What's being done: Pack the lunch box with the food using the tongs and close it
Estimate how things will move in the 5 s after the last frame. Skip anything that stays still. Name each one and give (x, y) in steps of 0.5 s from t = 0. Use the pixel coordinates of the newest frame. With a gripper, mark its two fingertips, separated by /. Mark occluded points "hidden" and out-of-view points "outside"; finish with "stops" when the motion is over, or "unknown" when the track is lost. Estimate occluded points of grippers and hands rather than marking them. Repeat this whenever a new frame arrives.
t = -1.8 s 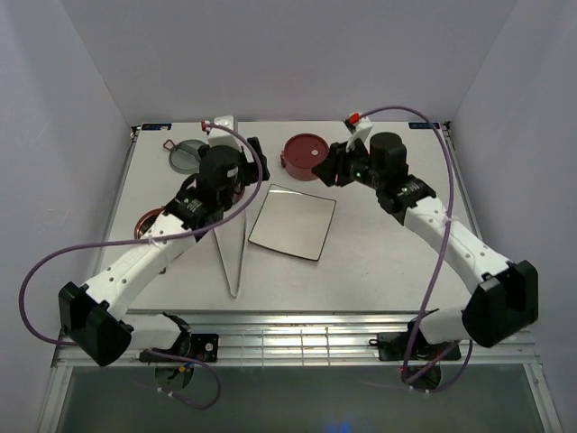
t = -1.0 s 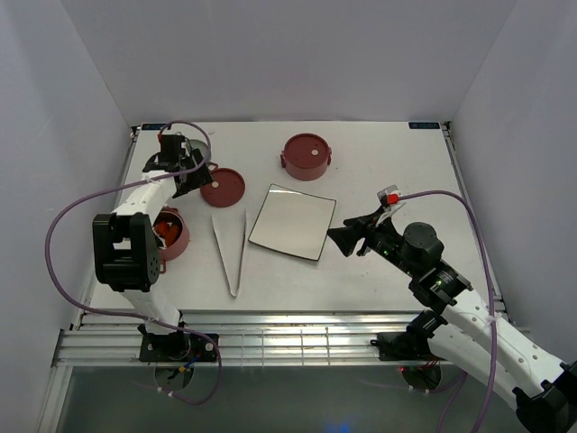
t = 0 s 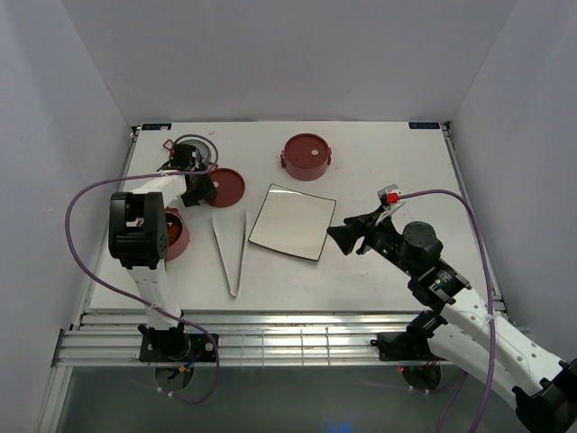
dark red round lid: (223, 188) (219, 186) (197, 167) (160, 197) (165, 227) (157, 220) (160, 225) (157, 227) stops
robot's left gripper: (198, 203)/(213, 196) (204, 199)/(204, 199) (187, 176)/(188, 176) (128, 218)/(128, 218) (147, 247)/(147, 246) (138, 238)/(138, 238) (139, 243)/(143, 240) (132, 244)/(141, 234) (138, 221)/(146, 212) (155, 227)/(163, 220) (159, 211)/(167, 204)

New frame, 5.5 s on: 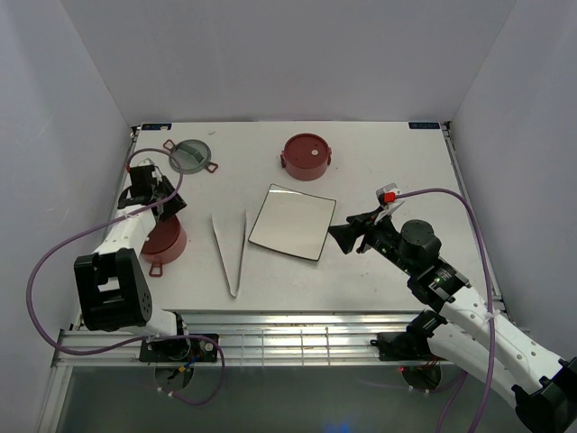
robot's left gripper: (176, 210)/(184, 204) (172, 205)/(181, 200) (162, 217)/(170, 212) (173, 231)/(181, 227) (175, 231)/(183, 227) (166, 220)/(172, 216) (164, 220)/(164, 220) (154, 193)/(154, 193) (145, 220)/(145, 220) (147, 221)/(147, 221) (141, 202)/(141, 202)

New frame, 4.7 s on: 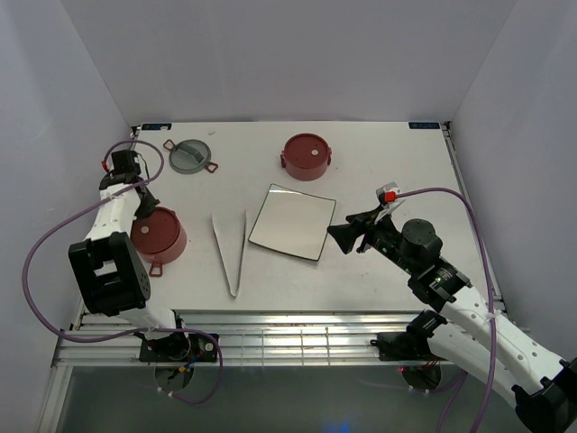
robot's left gripper: (147, 215)/(147, 215) (145, 209)/(145, 209) (148, 219)/(148, 219) (148, 208)/(148, 208) (148, 217)/(148, 217) (146, 217)/(151, 215) (141, 194)/(149, 188) (151, 205)/(157, 201) (151, 206)/(157, 202) (140, 200)/(140, 200) (154, 227)/(154, 227)

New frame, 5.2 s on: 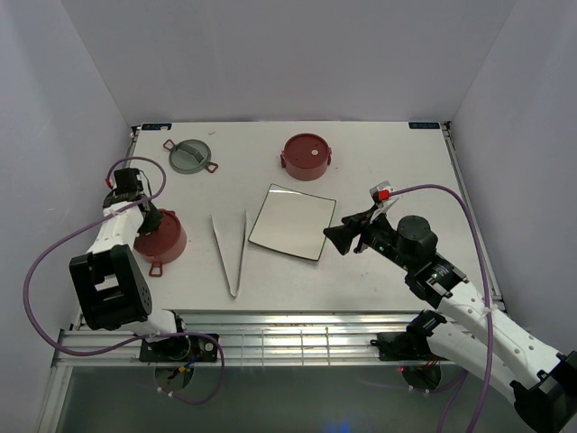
red lidded round container: (306, 157) (306, 157) (306, 157) (306, 157) (312, 157) (319, 157) (332, 166) (365, 207) (377, 223) stops
robot's left gripper: (155, 227)/(155, 227) (145, 186)/(170, 171) (205, 207)/(228, 198) (231, 211)/(252, 206) (241, 227)/(262, 223) (246, 224)/(267, 224) (245, 225)/(268, 226) (249, 224)/(270, 226) (253, 225)/(274, 228) (296, 216)/(296, 216) (335, 208)/(335, 208)
robot's right gripper: (324, 229)/(341, 218) (329, 217)/(350, 209) (329, 179)/(353, 176) (331, 144)/(352, 144) (320, 141)/(335, 142) (324, 142)/(332, 142) (362, 152)/(363, 152) (393, 196)/(394, 195) (400, 199)/(409, 197) (396, 200)/(404, 200) (391, 199)/(393, 199)

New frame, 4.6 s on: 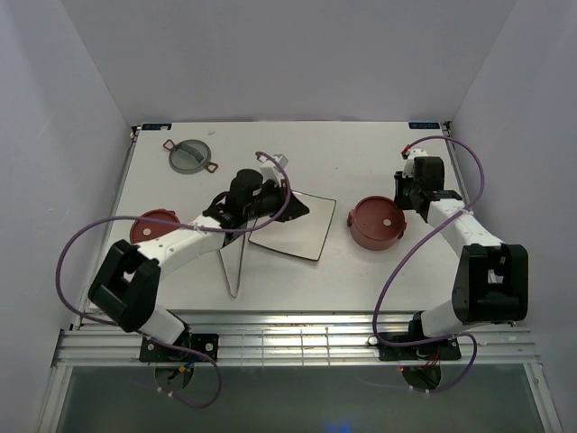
robot's left gripper: (309, 210)/(309, 210) (336, 210)/(336, 210) (343, 216)/(343, 216) (347, 219)/(347, 219) (345, 222)/(345, 222) (299, 176)/(313, 176) (109, 207)/(131, 183) (129, 246)/(140, 229) (137, 256)/(142, 247) (138, 247)/(145, 236) (140, 239)/(142, 236)
robot's right gripper: (395, 200)/(401, 200) (390, 201)/(391, 201) (385, 209)/(386, 209) (386, 209)/(386, 209) (385, 209)/(386, 209) (375, 198)/(380, 198) (363, 179)/(373, 177) (354, 185)/(362, 183) (352, 185)/(360, 183) stops

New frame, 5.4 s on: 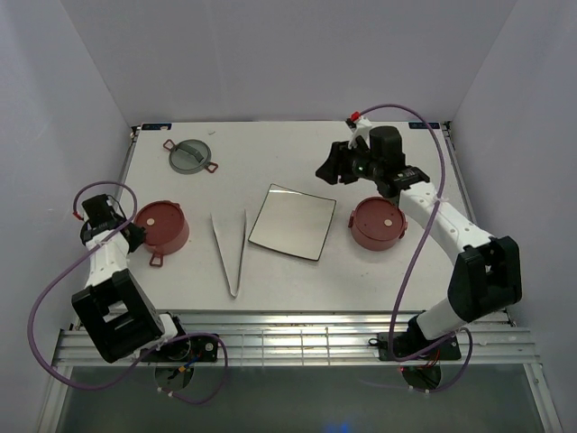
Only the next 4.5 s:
dark red round lid: (160, 223) (169, 221) (177, 223) (183, 223) (186, 219) (188, 216) (190, 215) (191, 216) (188, 209) (186, 203)
red pot with loop handles: (162, 229) (169, 229) (179, 230) (185, 229) (188, 226) (191, 223) (192, 222) (193, 223) (191, 215) (188, 209)
robot's left gripper: (141, 240)/(142, 238) (149, 234)/(150, 232) (159, 238)/(160, 237) (164, 237)/(165, 235) (167, 234)/(168, 233) (168, 226)/(169, 224) (168, 232)/(172, 226) (164, 233)/(169, 224) (165, 224)/(169, 215) (160, 204)/(165, 195)
robot's right gripper: (316, 173)/(329, 170) (233, 180)/(246, 175) (206, 207)/(217, 203) (200, 217)/(210, 213) (206, 208)/(207, 208) (208, 203)/(209, 203) (209, 202)/(210, 202) (207, 203)/(211, 201) (209, 198)/(218, 193) (228, 182)/(239, 175)

